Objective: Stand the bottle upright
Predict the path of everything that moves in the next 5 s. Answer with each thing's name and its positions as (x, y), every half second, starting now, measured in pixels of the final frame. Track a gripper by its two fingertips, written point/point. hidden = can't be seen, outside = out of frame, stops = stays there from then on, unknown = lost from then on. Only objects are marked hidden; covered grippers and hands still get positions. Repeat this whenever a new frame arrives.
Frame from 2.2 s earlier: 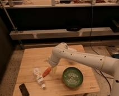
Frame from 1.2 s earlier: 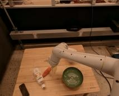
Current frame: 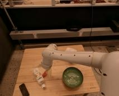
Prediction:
robot's right gripper: (48, 76)/(38, 66) (46, 75)/(36, 67) (45, 75)/(32, 71) (44, 76)/(29, 78) (45, 75)/(30, 75) (45, 74)/(30, 76) (43, 72)/(30, 81) (44, 79)/(29, 87) (45, 82)/(30, 90) (46, 83)/(32, 92) (49, 84)/(36, 92)

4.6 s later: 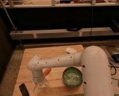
white plastic bottle: (39, 78) (39, 78) (39, 78) (39, 78) (39, 78) (40, 78) (40, 77) (41, 76) (43, 73) (44, 71) (44, 67)
robot's right gripper: (47, 83)/(33, 92) (49, 84)/(36, 92) (49, 84)/(36, 92) (47, 85)/(38, 91) (43, 87)/(42, 88) (43, 87)/(43, 88) (44, 85)/(43, 86) (45, 83)/(44, 83) (46, 81)/(45, 81) (46, 76)/(45, 76) (46, 69)/(45, 69)

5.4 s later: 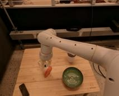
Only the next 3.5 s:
white plastic bottle: (44, 64) (43, 63) (41, 64) (39, 66) (38, 67) (36, 72) (38, 76) (42, 81)
robot's right gripper: (45, 66)/(44, 66) (45, 64)/(44, 64) (44, 63)/(43, 64) (43, 63)/(42, 63) (41, 66)/(40, 66) (40, 70)/(39, 71) (41, 75)/(40, 76) (44, 79)/(43, 79)

